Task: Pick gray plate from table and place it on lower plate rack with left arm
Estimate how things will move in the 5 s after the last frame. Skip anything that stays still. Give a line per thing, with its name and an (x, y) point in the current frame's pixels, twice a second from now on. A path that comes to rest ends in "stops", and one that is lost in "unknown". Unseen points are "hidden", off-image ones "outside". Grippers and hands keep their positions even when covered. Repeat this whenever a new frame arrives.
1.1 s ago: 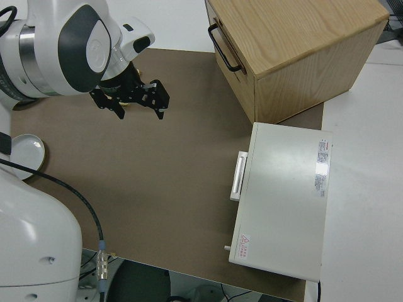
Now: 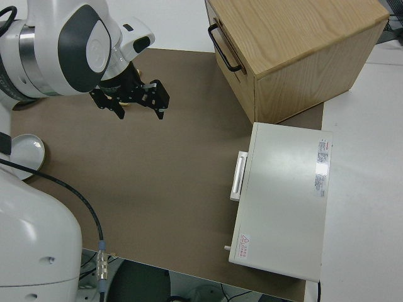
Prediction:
gray plate: (23, 157) (23, 157) (23, 157) (23, 157) (22, 154) (9, 141) (0, 131) hidden hidden hidden hidden

